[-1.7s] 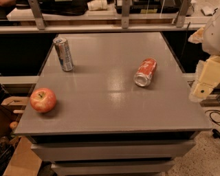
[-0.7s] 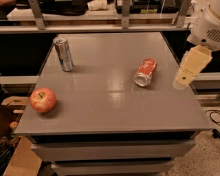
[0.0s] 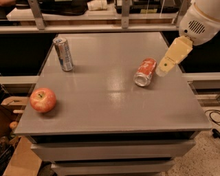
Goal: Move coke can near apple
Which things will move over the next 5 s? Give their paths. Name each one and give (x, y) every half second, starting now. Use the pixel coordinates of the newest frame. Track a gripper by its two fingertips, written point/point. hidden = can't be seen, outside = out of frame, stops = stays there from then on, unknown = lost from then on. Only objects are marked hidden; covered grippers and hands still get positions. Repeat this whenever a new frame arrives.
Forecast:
red coke can: (146, 72) (146, 72) (146, 72) (146, 72) (146, 72) (146, 72) (146, 72) (146, 72) (145, 72) (144, 70) (142, 65)
robot gripper with yellow fingers: (159, 74)/(187, 38) (155, 73)/(186, 40) (145, 69)/(182, 48) (132, 65)/(175, 57) (121, 62)/(169, 63) (115, 64)/(165, 68) (115, 65)/(164, 72) (116, 67)/(165, 76) (124, 72)/(159, 79) (131, 74)/(153, 77) (130, 69)/(152, 69)

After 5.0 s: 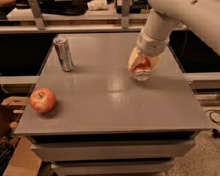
red coke can: (142, 65) (136, 60) (127, 65) (118, 76) (108, 86) (107, 88) (102, 88) (92, 91) (85, 93) (82, 94) (80, 95)
robot gripper with yellow fingers: (130, 69)/(152, 69) (125, 67)/(146, 63) (119, 75)/(137, 67) (112, 88)/(126, 76) (105, 101)/(115, 85) (105, 103)/(113, 87) (102, 103)/(108, 87) (95, 106)/(96, 88) (90, 107)/(88, 89) (88, 107)/(85, 89) (87, 108)/(82, 90)

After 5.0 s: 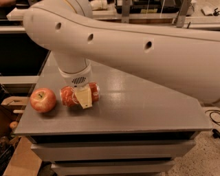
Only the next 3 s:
red coke can: (80, 95) (78, 92) (80, 92) (81, 92) (81, 89) (81, 92) (81, 90)
robot gripper with yellow fingers: (87, 108)/(82, 90) (86, 105)/(80, 88) (87, 109)/(78, 78) (88, 113)/(77, 69) (90, 110)/(80, 65) (93, 105)/(83, 60) (96, 100)/(87, 55)

